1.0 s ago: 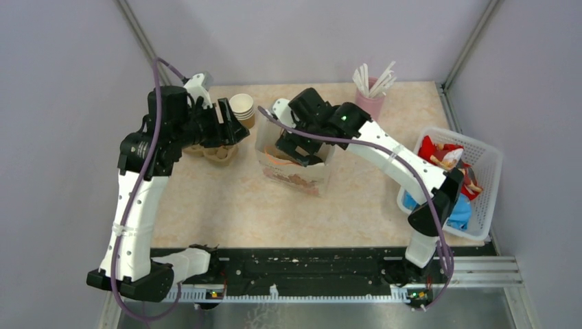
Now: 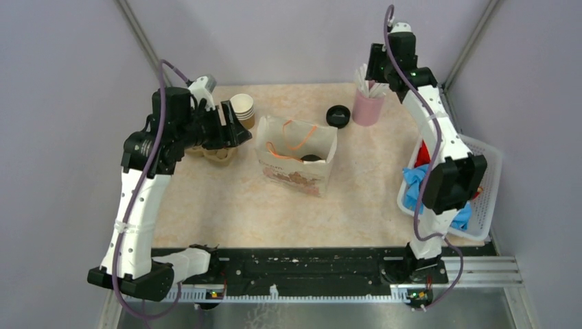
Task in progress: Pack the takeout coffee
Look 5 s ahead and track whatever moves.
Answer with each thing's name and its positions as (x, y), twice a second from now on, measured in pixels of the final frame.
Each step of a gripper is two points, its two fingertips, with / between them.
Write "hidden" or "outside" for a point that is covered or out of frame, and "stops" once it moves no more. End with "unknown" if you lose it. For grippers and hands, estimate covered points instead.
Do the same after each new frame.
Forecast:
white wrapped straw: (378, 84) hidden hidden hidden hidden hidden hidden (378, 84) (378, 84) (378, 84) (353, 79)
robot's left gripper: (231, 136)/(250, 134) (233, 136)/(251, 134) (234, 136)/(252, 133) (234, 136)/(252, 133) (234, 136)/(252, 133) (235, 136)/(252, 134) (237, 136)/(254, 135) (237, 135)/(253, 133) (237, 134)/(253, 130) (238, 132)/(254, 128) (240, 126)/(256, 124)
robot's right gripper: (367, 72)/(381, 72) (362, 83)/(370, 83) (364, 94)/(370, 92) (366, 88)/(369, 88) (367, 83)/(368, 83) (375, 68)/(376, 68) (383, 47)/(385, 47) (379, 58)/(399, 61) (384, 59)/(398, 62) (391, 56)/(391, 56) (400, 2)/(401, 2)

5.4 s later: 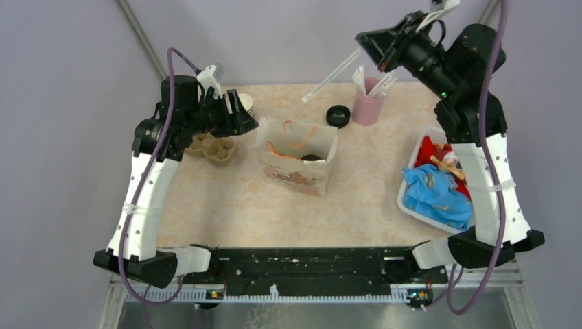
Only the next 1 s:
white wrapped straw: (333, 75) (297, 128) hidden
robot's right gripper: (356, 35)/(356, 35) (290, 97)/(291, 97) (289, 98)/(319, 82)

